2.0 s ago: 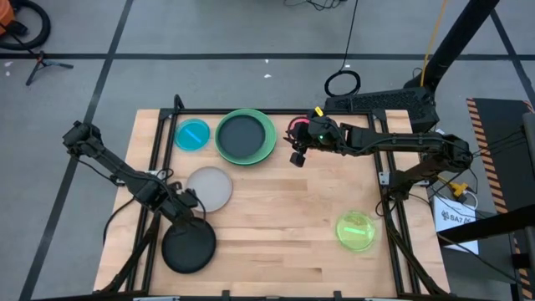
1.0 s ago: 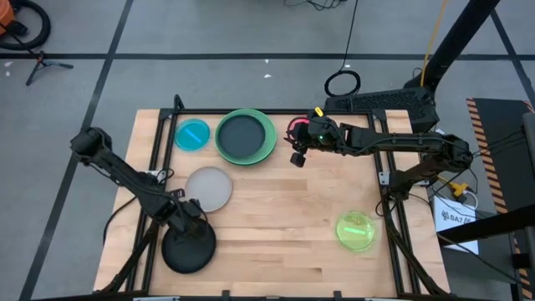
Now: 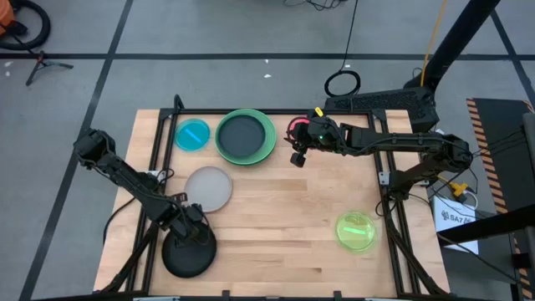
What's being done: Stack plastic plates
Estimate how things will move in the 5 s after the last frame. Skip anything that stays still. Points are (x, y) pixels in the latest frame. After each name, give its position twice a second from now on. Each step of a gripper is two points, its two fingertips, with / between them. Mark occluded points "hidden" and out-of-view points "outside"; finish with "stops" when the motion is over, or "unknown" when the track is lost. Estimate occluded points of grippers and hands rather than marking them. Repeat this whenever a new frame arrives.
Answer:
black plate: (189, 250) (192, 256) (209, 218) (225, 177) (234, 142) (237, 136) stops
robot's left gripper: (190, 222)/(190, 225) (190, 229)/(190, 229) (201, 207)/(201, 207) (206, 155)/(206, 156) (217, 122)/(217, 123) (221, 119)/(221, 119) (222, 116)/(223, 117) (223, 115)/(224, 116) (223, 115)/(225, 116) (222, 110)/(224, 111) (228, 136)/(229, 138)
robot's right gripper: (284, 137)/(286, 132) (285, 137)/(287, 132) (287, 145)/(289, 140) (297, 147)/(298, 142) stops

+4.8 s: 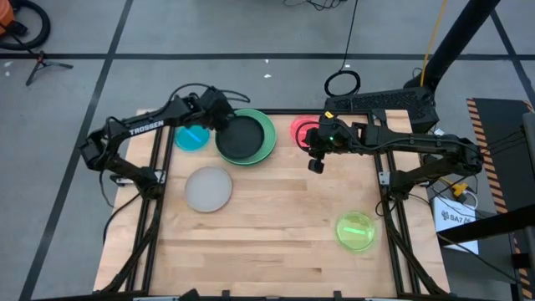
robot's left gripper: (229, 123)/(230, 125) (219, 162)/(219, 164) (210, 169)/(211, 171) (196, 177)/(198, 179) (188, 173)/(190, 175) (188, 168)/(195, 173) (190, 167)/(197, 172) (193, 168)/(199, 173) (194, 168)/(200, 173) (194, 172)/(201, 177) (199, 177)/(201, 179)

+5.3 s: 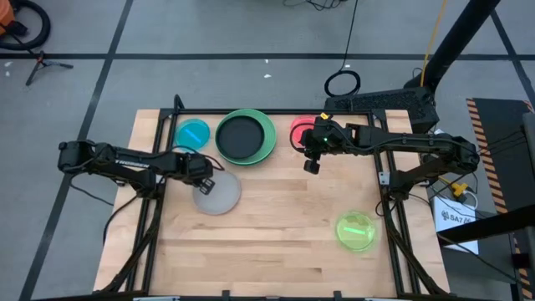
light grey plate: (217, 191) (223, 194) (229, 174) (233, 154) (232, 135) (235, 128) (237, 128) (237, 128) (237, 129) (239, 132) (240, 135)
robot's left gripper: (201, 179)/(201, 179) (208, 178)/(208, 178) (219, 164)/(219, 164) (215, 137)/(215, 137) (213, 117)/(213, 118) (217, 114)/(217, 114) (219, 113)/(220, 114) (219, 113)/(220, 114) (220, 114)/(221, 115) (220, 115)/(221, 116) (220, 115)/(224, 119)

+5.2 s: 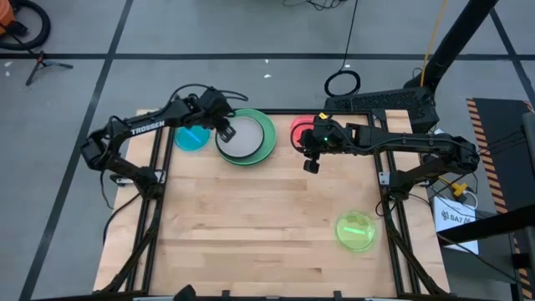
robot's left gripper: (225, 120)/(229, 124) (232, 131)/(234, 136) (229, 129)/(232, 135) (225, 134)/(228, 140) (225, 137)/(227, 144) (223, 141)/(226, 147) stops
robot's right gripper: (296, 147)/(297, 142) (296, 147)/(298, 142) (305, 159)/(307, 155) (305, 150)/(308, 147) (294, 145)/(297, 142) (302, 153)/(303, 149) (301, 146)/(302, 142) (302, 148)/(303, 144) (301, 146)/(301, 146) (302, 145)/(302, 145) (298, 140)/(298, 140)

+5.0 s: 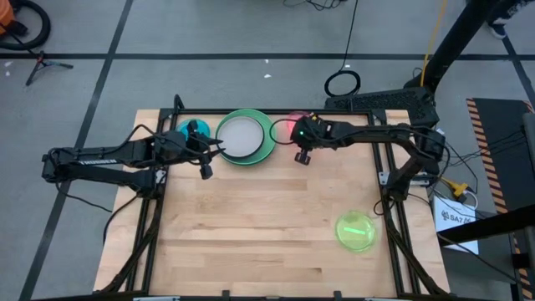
translucent pink plate: (302, 128) (292, 123) (283, 120) (273, 120) (258, 124) (245, 131) (240, 136) stops
robot's left gripper: (223, 142)/(225, 148) (223, 141)/(225, 148) (223, 141)/(226, 148) (223, 141)/(226, 148) (223, 141)/(226, 148) (223, 141)/(226, 148) (223, 141)/(226, 148) (223, 141)/(226, 148) (223, 143)/(225, 149) (226, 157)/(228, 164) (229, 159)/(231, 166)
robot's right gripper: (298, 140)/(298, 140) (291, 137)/(291, 137) (283, 136)/(283, 136) (274, 135)/(274, 135) (260, 138)/(260, 138) (248, 145)/(248, 145) (245, 149)/(245, 149) (245, 150)/(245, 148) (248, 164)/(248, 160) (262, 185)/(262, 182) (274, 189)/(274, 186)

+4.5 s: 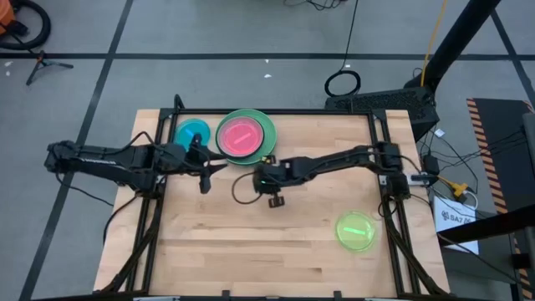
translucent lime green plate: (355, 231) (355, 231) (355, 231) (355, 231) (355, 231) (355, 231) (355, 231) (355, 231) (355, 231) (349, 225) (335, 205)
robot's right gripper: (262, 185)/(262, 182) (274, 189)/(274, 186) (275, 192)/(275, 189) (275, 193)/(275, 190) (275, 193)/(275, 190) (295, 209)/(296, 207) (330, 237)/(332, 235) (332, 234)/(339, 230) (332, 233)/(337, 229) (334, 230)/(334, 230) (328, 214)/(329, 214)

